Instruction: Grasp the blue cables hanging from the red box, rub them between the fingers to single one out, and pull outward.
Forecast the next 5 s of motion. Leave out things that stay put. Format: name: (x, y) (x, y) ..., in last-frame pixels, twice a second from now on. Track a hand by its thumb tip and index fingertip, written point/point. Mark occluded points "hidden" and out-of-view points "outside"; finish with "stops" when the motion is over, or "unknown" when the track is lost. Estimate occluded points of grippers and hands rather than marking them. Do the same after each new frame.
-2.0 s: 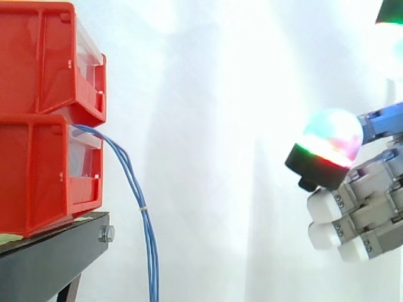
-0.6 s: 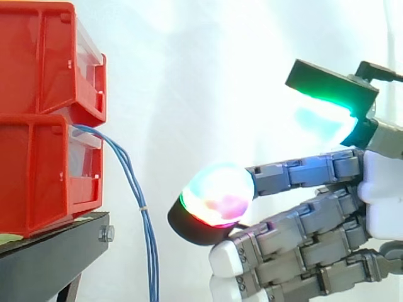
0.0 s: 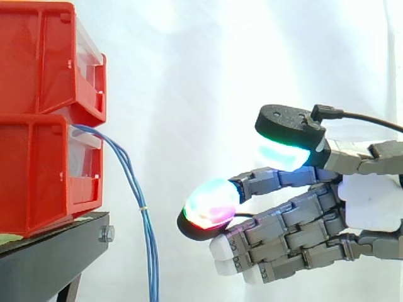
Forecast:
blue cable: (140, 193) (140, 193) (140, 193) (140, 193) (143, 192) (149, 190) (164, 183) (175, 180) (185, 173) (199, 167) (211, 160)
blue cable: (138, 194) (138, 194) (138, 194) (138, 194) (141, 193) (147, 192) (163, 184) (174, 182) (183, 174) (198, 168) (209, 162)
blue cable: (136, 195) (136, 195) (136, 195) (136, 195) (140, 195) (146, 193) (162, 186) (172, 183) (182, 176) (196, 170) (207, 163)
small beige band: (143, 208) (143, 208) (143, 208) (143, 208) (146, 206) (152, 201) (164, 185) (168, 181) hidden hidden hidden
robot hand with glowing fingertips: (268, 153)/(208, 203) (257, 175)/(205, 221) (219, 199)/(169, 249) (181, 224)/(133, 277) (174, 206)/(130, 265) (170, 187)/(130, 247) (178, 161)/(144, 211) (182, 171)/(154, 200) (188, 166)/(161, 187) (197, 156)/(173, 179) (209, 152)/(183, 172)

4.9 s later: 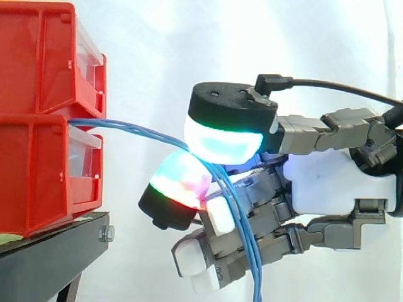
blue cable: (211, 162) (210, 153) (214, 150) (219, 148) (218, 148) (217, 148) (216, 145) (215, 141) (214, 137) (215, 141) (217, 152)
blue cable: (209, 164) (209, 154) (212, 151) (217, 150) (216, 150) (215, 150) (214, 146) (213, 143) (212, 139) (213, 143) (215, 154)
blue cable: (207, 165) (207, 155) (211, 152) (215, 151) (214, 151) (213, 151) (211, 148) (208, 145) (205, 142) (207, 146) (211, 157)
small beige band: hidden (203, 142) (204, 141) (205, 140) (209, 143) (213, 146) (216, 155) (220, 164) (224, 174) (225, 173) (232, 186)
robot hand with glowing fingertips: (205, 148)/(183, 173) (223, 166)/(187, 169) (222, 154)/(191, 165) (215, 133)/(195, 160) (218, 121)/(196, 164) (220, 108)/(198, 167) (225, 125)/(199, 166) (229, 143)/(199, 165) (233, 160)/(200, 164) (226, 147)/(201, 167) (219, 140)/(209, 177)

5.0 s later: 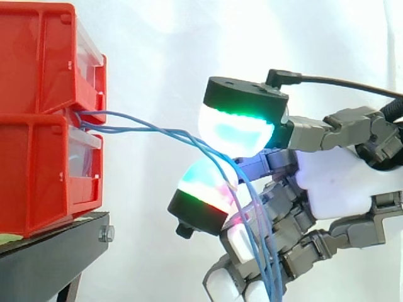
blue cable: (217, 152) (237, 131) (241, 132) (240, 136) (239, 141) (239, 145) (233, 144) (235, 140) (242, 154) (241, 159) (236, 166)
blue cable: (215, 154) (228, 127) (230, 127) (232, 131) (234, 135) (236, 140) (225, 143) (231, 141) (239, 152) (237, 158) (228, 173)
blue cable: (211, 157) (219, 130) (222, 131) (226, 133) (229, 135) (233, 138) (221, 145) (229, 141) (237, 151) (235, 158) (220, 170)
small beige band: (232, 186) (234, 146) (236, 145) (241, 147) (247, 148) (252, 150) (246, 174) (262, 173) (272, 178) (272, 190) (263, 219)
robot hand with glowing fingertips: (219, 140)/(209, 177) (209, 104)/(203, 135) (212, 105)/(204, 133) (210, 108)/(202, 137) (209, 111)/(201, 141) (208, 115)/(199, 145) (224, 132)/(195, 144) (219, 117)/(205, 145) (213, 112)/(212, 158) (218, 134)/(215, 168) (239, 172)/(214, 175)

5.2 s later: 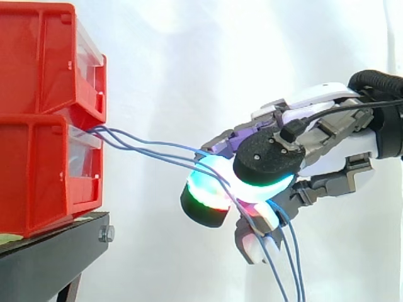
blue cable: (234, 170) (234, 179) (230, 175) (231, 176) (233, 177) (231, 182) (219, 203) (224, 199) (229, 196) (232, 191) (234, 184)
blue cable: (224, 180) (234, 181) (230, 187) (210, 189) (92, 209) (100, 209) (98, 210) stops
blue cable: (213, 176) (174, 210) (124, 205) (133, 206) (90, 211) (99, 211) (96, 211) stops
small beige band: (259, 232) (231, 281) hidden hidden hidden hidden hidden hidden hidden hidden hidden
robot hand with glowing fingertips: (249, 187)/(213, 177) (230, 164)/(220, 194) (238, 181)/(224, 199) (239, 176)/(224, 196) (231, 160)/(226, 195) (239, 187)/(233, 209) (253, 228)/(250, 253) (255, 210)/(251, 241) (257, 193)/(253, 230) (247, 177)/(249, 219) (247, 176)/(247, 213)

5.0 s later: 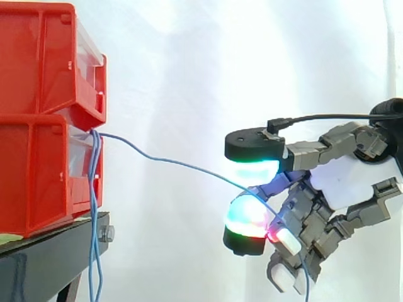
blue cable: (234, 184) (236, 185) (248, 179) (242, 184) (229, 203) (212, 164) (213, 186) (211, 178) stops
robot hand with glowing fingertips: (247, 176)/(247, 213) (249, 178)/(247, 212) (242, 169)/(241, 194) (239, 175)/(237, 199) (239, 196)/(236, 221) (215, 156)/(208, 180) (225, 181)/(213, 204) (224, 175)/(211, 199) stops

